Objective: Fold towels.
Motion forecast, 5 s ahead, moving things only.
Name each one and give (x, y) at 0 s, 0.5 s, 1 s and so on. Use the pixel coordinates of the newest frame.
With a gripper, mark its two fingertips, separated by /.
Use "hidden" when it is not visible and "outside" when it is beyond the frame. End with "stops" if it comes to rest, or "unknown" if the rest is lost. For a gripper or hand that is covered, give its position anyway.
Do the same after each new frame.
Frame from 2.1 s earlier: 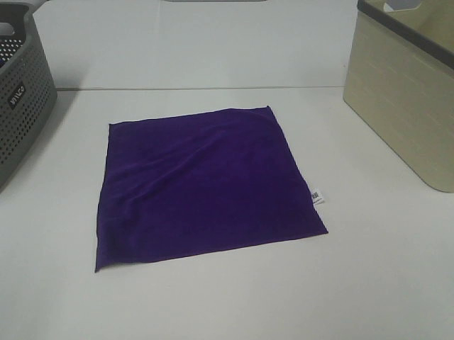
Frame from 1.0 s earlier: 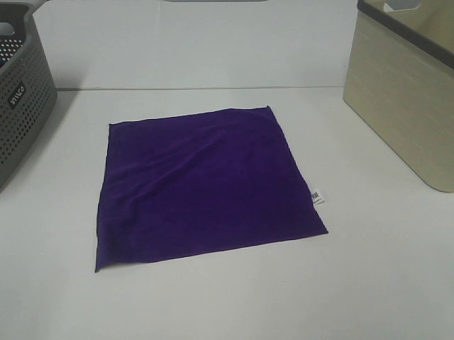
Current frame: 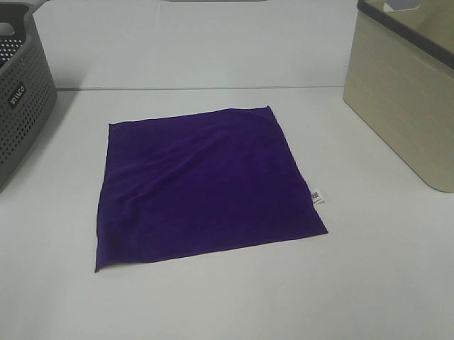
left gripper: outside outside outside outside outside (62, 227)/(3, 236) (92, 235)/(43, 251) (91, 232)/(41, 247) (100, 233)/(51, 255) (116, 230)/(68, 254) (163, 225)/(121, 242)
right gripper: outside outside outside outside outside (311, 142)/(340, 159) (313, 160)/(342, 178) (313, 181)/(353, 195) (310, 192)/(349, 207) (303, 191)/(342, 205) (265, 202)/(300, 209)

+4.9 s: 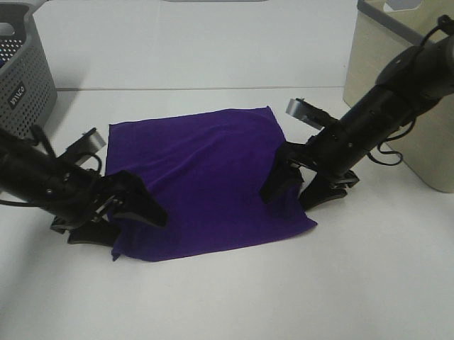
purple towel: (204, 185) (204, 189) (205, 189) (204, 164) (198, 146) stops
left gripper: (165, 220)/(118, 239) (156, 237)/(130, 248) (145, 244)/(139, 248) (133, 184)/(127, 188) (137, 137)/(132, 141) (143, 137)/(133, 140) (152, 139)/(122, 143) (144, 135)/(97, 140) (110, 139)/(66, 152) (115, 144)/(77, 162) (127, 139)/(91, 160)
right gripper: (263, 198)/(303, 205) (269, 212)/(290, 218) (275, 216)/(280, 220) (271, 154)/(276, 158) (253, 108)/(258, 110) (251, 109)/(261, 110) (253, 115)/(281, 110) (259, 108)/(300, 101) (267, 101)/(311, 94) (267, 94)/(312, 89) (267, 94)/(312, 89)

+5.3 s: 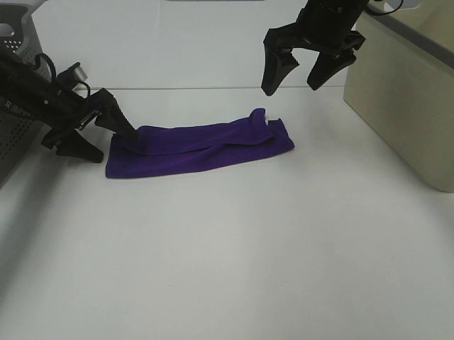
purple towel: (201, 147) (217, 145) (216, 144) (204, 129) (226, 136) (235, 141) stops
left gripper: (135, 135)/(101, 159) (163, 150)/(156, 153) (162, 144)/(157, 146) (175, 94)/(170, 97) (244, 107)/(219, 109) (214, 88)/(181, 89) (139, 47)/(100, 48) (92, 19)/(49, 18) outside outside outside
right gripper: (267, 94)/(312, 89) (267, 94)/(312, 89) (272, 70)/(319, 65) (285, 10)/(340, 10) outside outside outside outside outside outside outside

